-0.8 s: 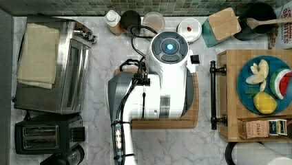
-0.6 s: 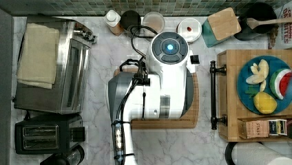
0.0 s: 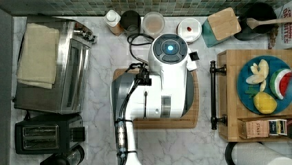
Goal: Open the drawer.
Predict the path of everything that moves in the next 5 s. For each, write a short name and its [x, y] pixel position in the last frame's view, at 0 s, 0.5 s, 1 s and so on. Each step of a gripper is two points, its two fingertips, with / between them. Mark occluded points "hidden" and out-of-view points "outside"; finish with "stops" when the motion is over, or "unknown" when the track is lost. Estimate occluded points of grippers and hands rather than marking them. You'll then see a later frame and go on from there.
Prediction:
wooden drawer with black handle: [250, 96] [250, 96] [250, 96] [250, 96] [250, 96] [250, 96] [250, 96] [250, 96] [247, 96] [236, 96] [214, 96]
gripper: [171, 85]/[150, 75] [187, 83]/[165, 82] [215, 85]/[192, 84] [221, 87]/[200, 86] [221, 87]/[200, 88] [222, 88]/[202, 89] [217, 87]/[197, 86] [215, 88]/[197, 87] [213, 91]/[195, 89] [200, 90]/[183, 88] [177, 89]/[160, 88]

